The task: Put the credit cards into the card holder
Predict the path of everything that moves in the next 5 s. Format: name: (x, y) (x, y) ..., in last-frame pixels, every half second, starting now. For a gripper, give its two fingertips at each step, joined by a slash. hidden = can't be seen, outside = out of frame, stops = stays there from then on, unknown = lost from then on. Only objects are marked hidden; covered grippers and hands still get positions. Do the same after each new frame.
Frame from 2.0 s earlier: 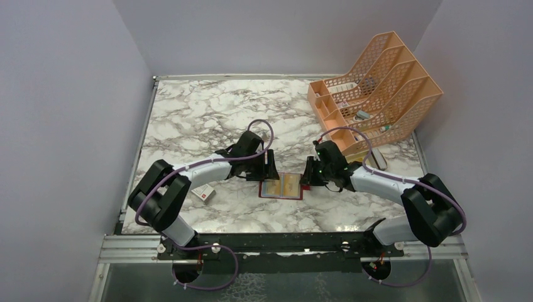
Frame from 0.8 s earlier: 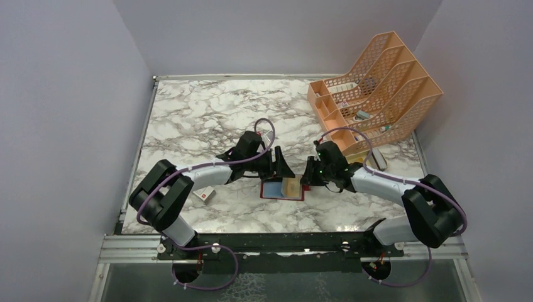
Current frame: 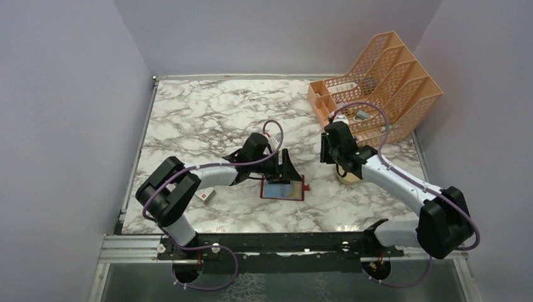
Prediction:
pale card with black stripe: hidden hidden (373, 165) (373, 165) (373, 165) (373, 165) (374, 165) (373, 165) (371, 165) (366, 166) (357, 169)
robot's left gripper: (291, 181)/(301, 179) (294, 184)/(304, 182) (276, 170)/(294, 175) (255, 162)/(275, 173) (252, 162)/(273, 173) (252, 162)/(272, 172) stops
robot's right gripper: (322, 154)/(329, 154) (345, 141)/(354, 140) (366, 146)/(375, 145) (373, 154)/(381, 152) (375, 155)/(381, 153) (375, 154)/(379, 153) (375, 153)/(376, 153) (374, 152)/(375, 151) (373, 152)/(374, 152) (371, 153)/(372, 153) (367, 157)/(377, 154)

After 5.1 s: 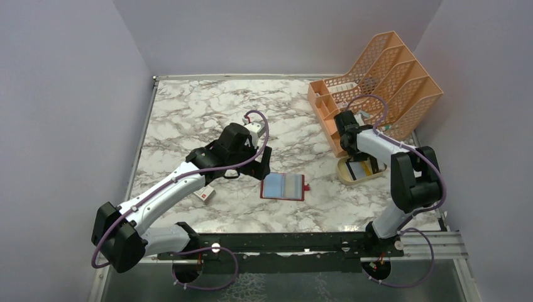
black credit card: (373, 165) (374, 165) (374, 164) (375, 164) (370, 160) (356, 152) (343, 144) (321, 158) (300, 174) (290, 181) (288, 184)
robot's left gripper: (248, 161)/(269, 171) (248, 162)/(269, 171) (248, 162)/(269, 171) (248, 162)/(269, 171) (248, 162)/(269, 171) (250, 167)/(268, 175) (263, 180)/(263, 180) (265, 186)/(265, 186) stops
robot's right gripper: (369, 158)/(379, 154) (375, 158)/(383, 155) (377, 156)/(382, 155) (377, 154)/(381, 153) (376, 153)/(378, 152) (366, 151)/(367, 151) (349, 139)/(350, 139) (323, 153)/(323, 154) (300, 168)/(300, 168) (290, 178)/(291, 178) (291, 177)/(292, 177)

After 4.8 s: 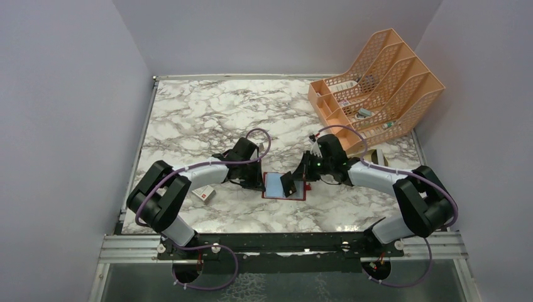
robot's right gripper: (291, 178)/(291, 178) (292, 178)/(292, 178) (292, 178)/(293, 178) (292, 178)/(293, 178) (290, 178)/(291, 178) (289, 178)/(289, 178) (288, 179)/(291, 181) (289, 176)/(297, 179) (279, 178)/(287, 180) (279, 180)/(286, 182) (284, 187)/(292, 189)

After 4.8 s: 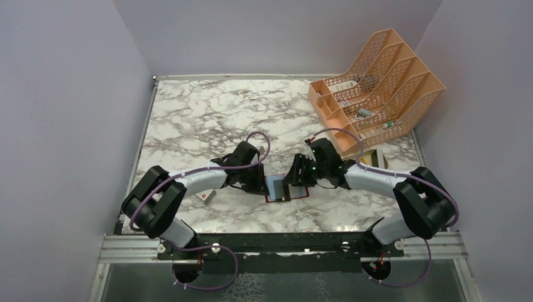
robot's left gripper: (267, 193)/(269, 193) (272, 183)/(273, 183) (273, 188)/(274, 188) (272, 189)/(273, 189) (272, 189)/(273, 189) (272, 189)/(272, 189) (267, 189)/(270, 188) stops

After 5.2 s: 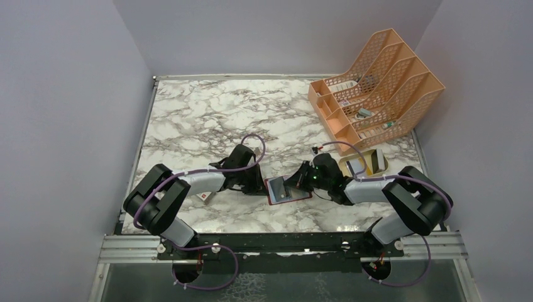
robot's left gripper: (268, 193)/(268, 193) (269, 194)/(269, 194) (269, 195)/(270, 195) (270, 195)/(270, 195) (270, 195)/(270, 195) (267, 194)/(270, 193) (259, 174)/(275, 174) (253, 172)/(272, 178) (253, 173)/(271, 181) (250, 173)/(269, 182) (248, 173)/(267, 181)
robot's right gripper: (284, 183)/(285, 183) (288, 183)/(288, 184) (288, 185)/(289, 185) (285, 182)/(291, 185) (284, 188)/(289, 189) (280, 184)/(287, 185) (300, 155)/(315, 155) (348, 139)/(364, 138) (368, 151)/(382, 148) (373, 153)/(383, 151) (377, 154)/(383, 152)

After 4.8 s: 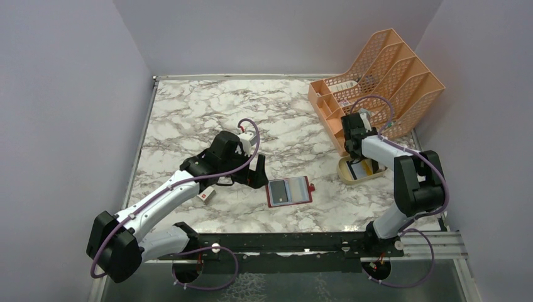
black credit card: (375, 161) (375, 161) (375, 161) (375, 161) (372, 158) (363, 152) (330, 153) (311, 157) (304, 155) (299, 154) (297, 155)
robot's left gripper: (248, 173)/(268, 182) (248, 173)/(267, 181) (248, 173)/(267, 181) (248, 173)/(267, 181) (248, 173)/(267, 181) (248, 173)/(267, 180) (265, 168)/(277, 170) (280, 160)/(284, 159) (285, 157)/(288, 155) (288, 155)/(290, 153) (290, 152)/(290, 152)
robot's right gripper: (376, 154)/(384, 152) (377, 153)/(382, 152) (378, 153)/(382, 152) (378, 152)/(382, 151) (374, 148)/(374, 148) (366, 141)/(367, 141) (334, 139)/(335, 139) (316, 151)/(316, 151) (313, 143)/(313, 144) (306, 145)/(306, 146) (303, 147)/(303, 147)

